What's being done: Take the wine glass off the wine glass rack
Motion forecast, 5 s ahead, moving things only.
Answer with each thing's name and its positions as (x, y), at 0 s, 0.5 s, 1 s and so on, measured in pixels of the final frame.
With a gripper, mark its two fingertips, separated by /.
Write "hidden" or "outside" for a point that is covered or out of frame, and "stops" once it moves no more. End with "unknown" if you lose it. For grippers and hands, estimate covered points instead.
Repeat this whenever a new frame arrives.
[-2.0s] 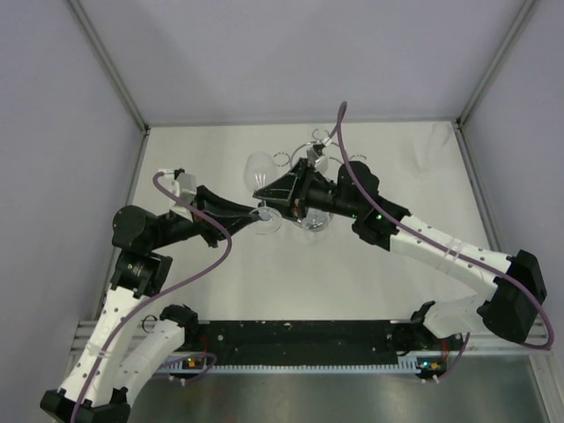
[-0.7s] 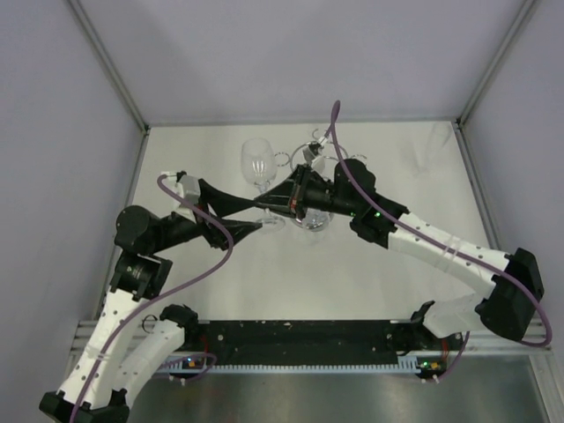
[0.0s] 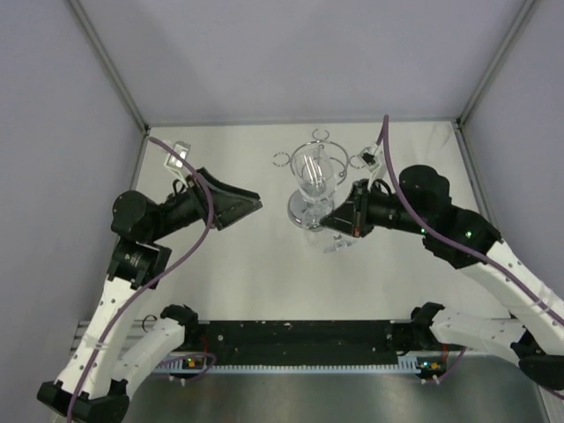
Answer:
clear wine glass: (322, 195) (329, 214) (326, 221) (319, 223) (322, 226) (323, 229) (314, 227) (309, 226) (306, 229) (297, 239) (249, 231)
robot's left gripper: (259, 194)/(261, 200) (274, 194)/(274, 186) (277, 208)/(277, 201) (277, 213)/(278, 206) (277, 214)/(279, 207) (277, 213)/(279, 206) (277, 213)/(278, 209) (278, 212)/(278, 211) (277, 215)/(277, 215) (267, 222)/(267, 222) (220, 215)/(220, 215)
robot's right gripper: (322, 219)/(323, 219) (345, 234)/(346, 233) (339, 235)/(339, 234) (333, 239)/(333, 237) (342, 243)/(342, 241) (338, 244)/(339, 242) (326, 242)/(326, 240) (324, 240)/(325, 239) (319, 242)/(325, 226) (329, 227)/(347, 198) (330, 200)/(353, 183)

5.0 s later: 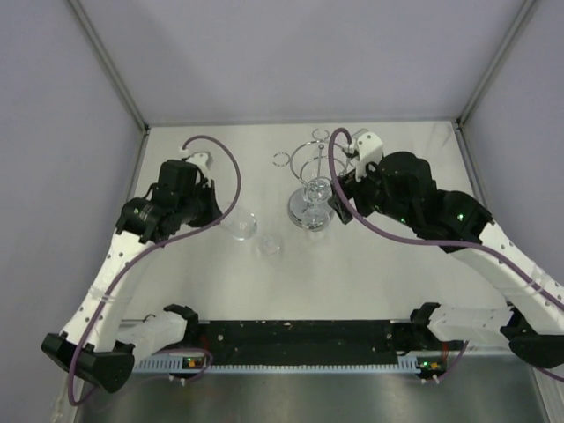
clear wine glass: (249, 231) (226, 200) (214, 183) (212, 179) (207, 179) stops
robot's left gripper: (221, 216)/(221, 216) (196, 178)/(196, 178) (190, 170)/(190, 170) (190, 167)/(191, 167) (186, 165)/(190, 163) (184, 159)/(195, 157) (186, 164)/(200, 160) (213, 177)/(225, 173) (227, 183)/(237, 180) (229, 186)/(239, 183) (229, 187)/(239, 184)
robot's right gripper: (329, 200)/(353, 183) (319, 217)/(340, 205) (326, 214)/(347, 203) (322, 216)/(343, 206) (319, 216)/(340, 206) (319, 216)/(341, 205) (319, 202)/(340, 199) (318, 193)/(336, 195) (321, 186)/(328, 188) stops

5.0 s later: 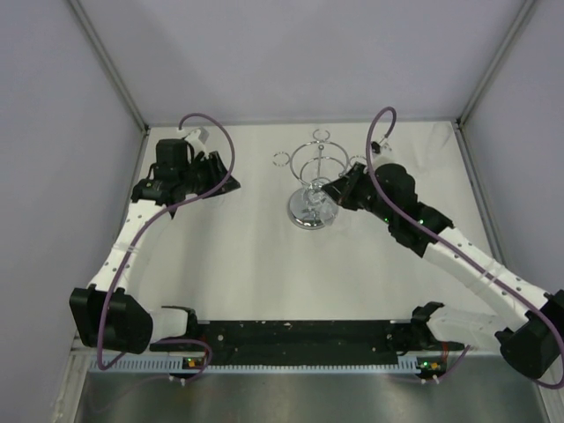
clear wine glass: (323, 204) (322, 209) (314, 213) (300, 218) (282, 227) (270, 229) (276, 214) (279, 211) (278, 233) (280, 241) (281, 251)
robot's left gripper: (229, 187)/(239, 185) (233, 187)/(243, 184) (250, 196)/(258, 192) (270, 217)/(274, 208) (274, 223)/(277, 212) (279, 228)/(281, 217) (282, 226)/(283, 222) (283, 226)/(284, 223) (279, 248)/(279, 245) (274, 261)/(274, 260) (275, 275)/(275, 275)
robot's right gripper: (325, 186)/(326, 186) (320, 198)/(321, 198) (313, 202)/(313, 202) (302, 206)/(303, 206) (282, 214)/(283, 214) (273, 217)/(274, 216) (266, 223)/(267, 222) (266, 230)/(267, 229) (272, 240)/(280, 227) (311, 224)/(326, 212) (315, 228)/(328, 214)

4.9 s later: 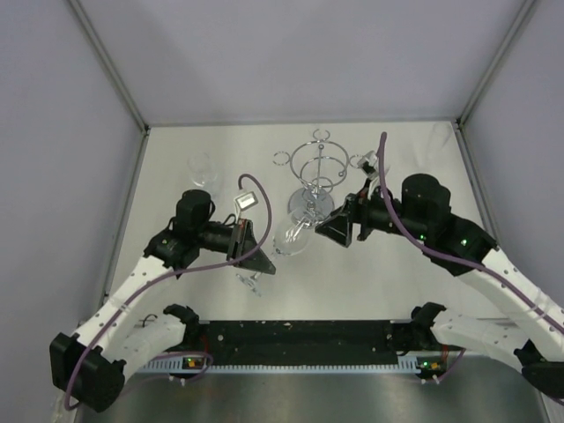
clear wine glass: (281, 248) (280, 259) (280, 262) (279, 264) (292, 261) (307, 254) (344, 231) (391, 210) (429, 190) (437, 183) (436, 182)
robot's left gripper: (275, 270)/(275, 270) (273, 282)/(273, 283) (273, 284)/(273, 285) (273, 286)/(272, 287) (281, 272)/(280, 276) (287, 252)/(288, 257) (281, 225)/(287, 229) (273, 226)/(284, 230) (268, 228)/(285, 234) (262, 227)/(283, 232) (261, 228)/(283, 233)
robot's right gripper: (316, 226)/(331, 213) (311, 241)/(319, 226) (302, 242)/(303, 234) (302, 246)/(302, 245) (309, 248)/(309, 247) (321, 243)/(321, 242) (349, 220)/(349, 220) (395, 188)/(396, 188) (431, 163)/(432, 164) stops

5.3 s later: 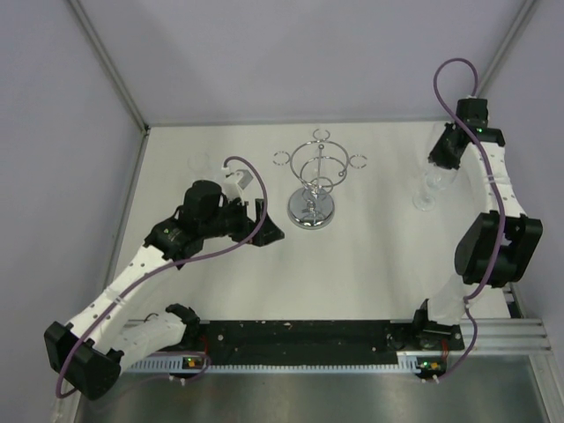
robot's right gripper: (432, 162)/(436, 164) (432, 149)/(445, 156) (429, 116)/(445, 124) (362, 114)/(373, 122) (332, 111)/(341, 119) (317, 116)/(325, 123) (315, 118)/(321, 123) (316, 117)/(323, 123) (317, 117)/(325, 123) (317, 117)/(325, 123) (328, 124)/(338, 130)

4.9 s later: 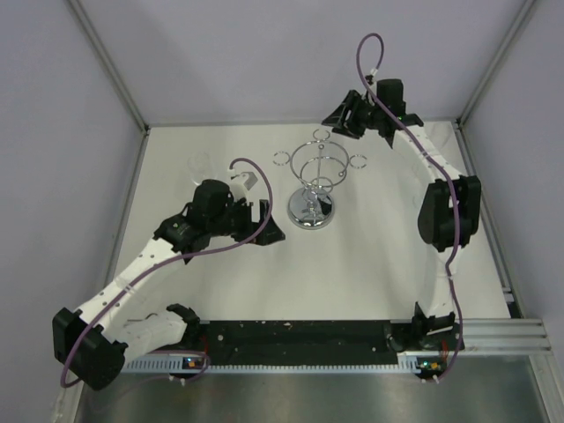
clear champagne flute: (335, 153) (335, 153) (335, 153) (335, 153) (335, 153) (335, 153) (335, 153) (339, 148) (366, 122) (389, 93) (369, 100)
robot's left gripper: (261, 232)/(284, 236) (262, 233)/(284, 236) (264, 236)/(286, 239) (265, 238)/(287, 240) (265, 238)/(287, 241) (265, 238)/(287, 241) (265, 238)/(287, 242) (265, 239)/(287, 242) (266, 239)/(288, 242) (272, 229)/(290, 235) (274, 191)/(292, 200)
robot's right gripper: (323, 124)/(332, 130) (344, 122)/(357, 132) (337, 137)/(352, 149) (327, 139)/(345, 155) (322, 142)/(339, 158) (320, 144)/(333, 156) (322, 147)/(331, 156) (327, 146)/(337, 153) (346, 132)/(358, 138) (372, 122)/(386, 127) (350, 138)/(362, 141)

